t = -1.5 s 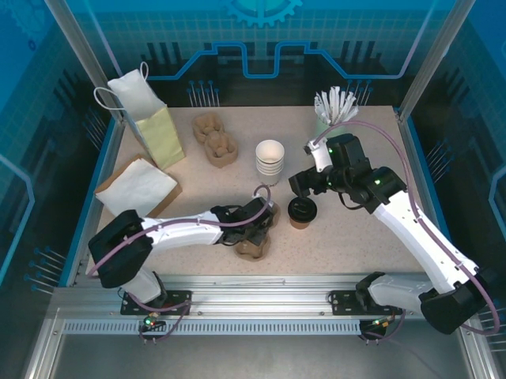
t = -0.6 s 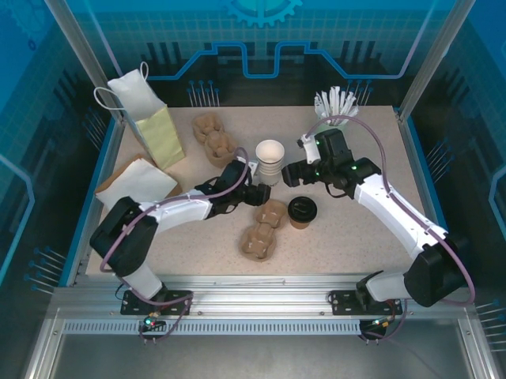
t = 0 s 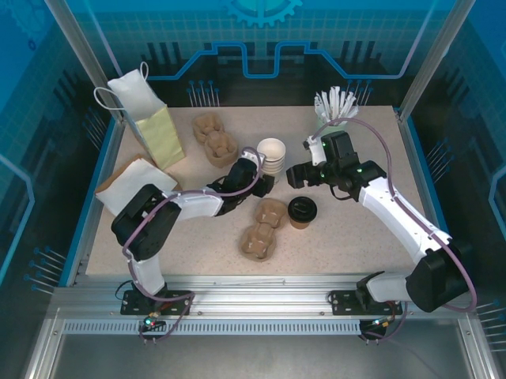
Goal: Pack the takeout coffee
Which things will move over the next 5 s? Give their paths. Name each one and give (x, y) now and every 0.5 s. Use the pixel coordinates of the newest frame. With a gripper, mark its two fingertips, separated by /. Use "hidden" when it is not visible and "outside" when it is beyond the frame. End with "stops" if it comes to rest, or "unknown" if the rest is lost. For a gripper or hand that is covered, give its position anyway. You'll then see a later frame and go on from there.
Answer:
patterned paper bag: (147, 122) (147, 122) (147, 122) (147, 122) (147, 120) (148, 114) (150, 108) (144, 88) (176, 117) (219, 167) (225, 169)
stack of white paper cups: (271, 159) (273, 152) (275, 144) stops
robot's left gripper: (255, 173)/(269, 178) (255, 167)/(269, 171) (256, 157)/(270, 161) (195, 114)/(216, 113) (141, 101)/(161, 94) (147, 96)/(157, 92) (149, 86)/(150, 86) (131, 48)/(132, 48) (196, 117)/(197, 117) (221, 147)/(221, 148) (232, 154)/(232, 154)
robot's right gripper: (291, 174)/(314, 167) (290, 174)/(314, 167) (291, 175)/(314, 168) (283, 169)/(306, 160) (274, 170)/(297, 160) (271, 173)/(294, 163) (270, 173)/(293, 164) (274, 171)/(297, 161) (290, 166)/(314, 154) (291, 171)/(316, 160) (291, 172)/(316, 161)

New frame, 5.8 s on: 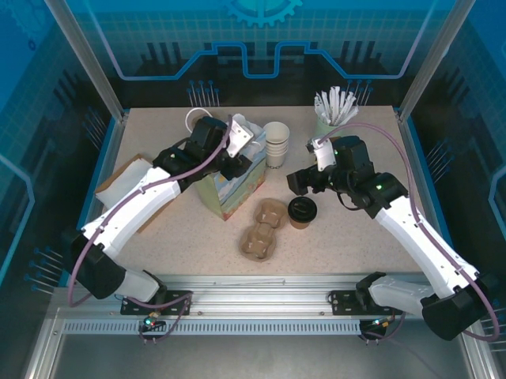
brown pulp cup carrier: (263, 230) (263, 230) (263, 230) (263, 230) (263, 230) (263, 230) (263, 229) (265, 216) (245, 161) (219, 114) (215, 109)
robot's left gripper: (236, 150)/(247, 161) (225, 170)/(244, 182) (247, 215)/(266, 223) (253, 229)/(266, 234) (257, 227)/(269, 232) (257, 228)/(269, 232) (259, 228)/(268, 231) (258, 217)/(266, 221) (252, 163)/(259, 168) (199, 105)/(207, 109) (209, 110)/(216, 114)
robot's right gripper: (291, 176)/(315, 165) (292, 177)/(316, 167) (303, 175)/(328, 168) (308, 181)/(334, 175) (308, 181)/(333, 175) (308, 181)/(333, 175) (307, 181)/(332, 175) (308, 175)/(333, 170) (318, 147)/(346, 143) (272, 132)/(290, 129) (252, 129)/(264, 127)

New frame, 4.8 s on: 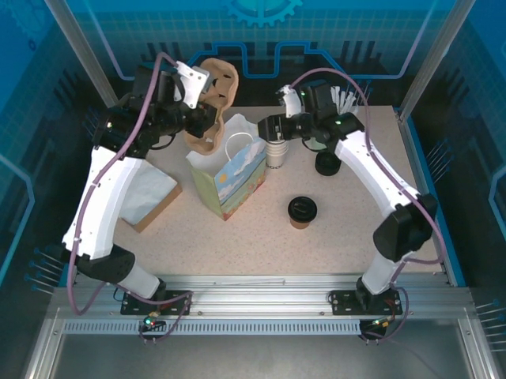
brown pulp cup carrier: (212, 107) (218, 113) (219, 116) (216, 116) (212, 117) (214, 120) (219, 128) (220, 135) (220, 140) stops
robot's left gripper: (206, 108)/(213, 111) (213, 113)/(219, 117) (216, 120)/(222, 123) (211, 122)/(217, 125) (207, 118)/(213, 121) (208, 120)/(214, 122) (216, 127)/(222, 130) (217, 134)/(222, 137) (217, 139)/(222, 142) stops
robot's right gripper: (259, 129)/(274, 126) (251, 129)/(260, 127) stops

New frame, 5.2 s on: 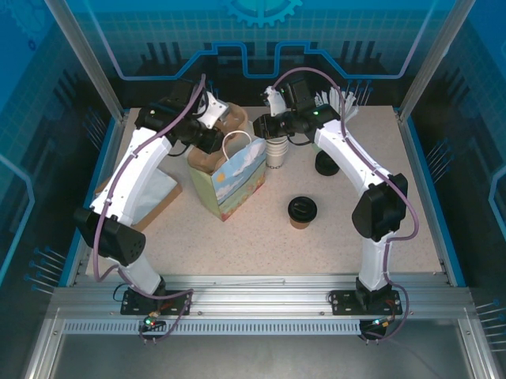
brown pulp cup carrier: (219, 140) (220, 144) (222, 147) (223, 149) (224, 151) (223, 152) (223, 152) (224, 153) (224, 156) stops
robot's left gripper: (215, 139)/(220, 142) (216, 144)/(221, 147) (218, 149)/(222, 152) (220, 151)/(225, 155) (219, 152)/(224, 156) (219, 153)/(224, 157) (220, 153)/(224, 157) (218, 153)/(222, 156) (219, 156)/(224, 159) stops
robot's right gripper: (254, 130)/(257, 130) (254, 130)/(257, 130) (254, 130)/(257, 129) (254, 130)/(257, 129) (254, 130)/(257, 129) (254, 129)/(258, 129) (255, 129)/(259, 128) (255, 127)/(258, 127) (254, 126)/(257, 126) (253, 127)/(257, 126) (254, 121)/(267, 119)

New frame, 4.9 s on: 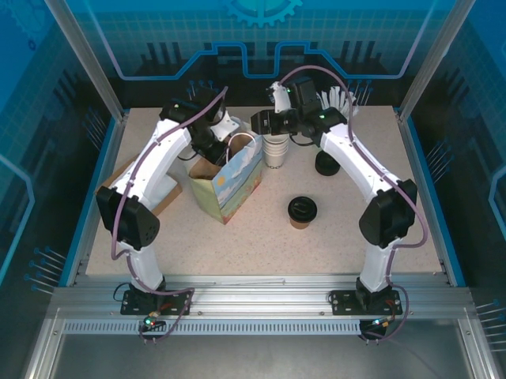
brown pulp cup carrier: (223, 159) (225, 157) (227, 157) (227, 157) (227, 157) (227, 157) (228, 157) (229, 161) (231, 167) (232, 173) hidden
robot's left gripper: (220, 158)/(225, 161) (222, 157)/(228, 160) (223, 158)/(229, 161) (223, 158)/(230, 161) (223, 157)/(230, 160) (223, 157)/(230, 160) (223, 157)/(230, 160) (226, 159)/(233, 162) (228, 163)/(236, 166) (231, 167)/(239, 170) (231, 172)/(239, 175)
robot's right gripper: (252, 124)/(264, 123) (258, 127)/(274, 125) (263, 137)/(279, 133) (244, 137)/(254, 129) (240, 131)/(244, 128) (253, 131)/(253, 131) (251, 133)/(253, 132) (250, 139)/(258, 130) (261, 141)/(273, 130) (265, 145)/(279, 135) (269, 149)/(283, 139)

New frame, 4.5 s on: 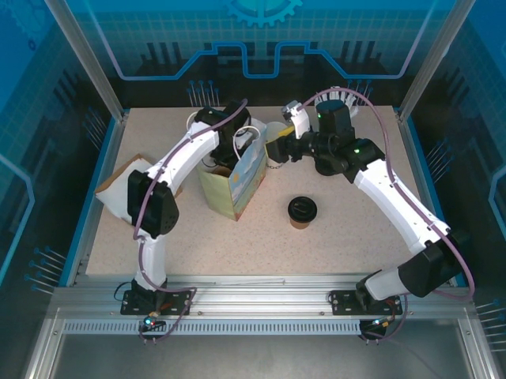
robot's left gripper: (231, 167)/(239, 171) (231, 172)/(239, 176) (228, 183)/(237, 187) (229, 186)/(238, 190) (229, 185)/(241, 191) (230, 172)/(245, 178) (229, 155)/(245, 161) (226, 132)/(243, 139) (216, 99)/(238, 104) (252, 150)/(271, 158) (255, 162)/(273, 168)
robot's right gripper: (266, 145)/(279, 136) (270, 148)/(283, 139) (271, 149)/(285, 140) (270, 149)/(284, 141) (270, 150)/(284, 141) (270, 150)/(284, 142) (270, 150)/(284, 142) (270, 150)/(284, 142) (282, 150)/(300, 142) (305, 192)/(324, 193) (301, 201)/(315, 203)

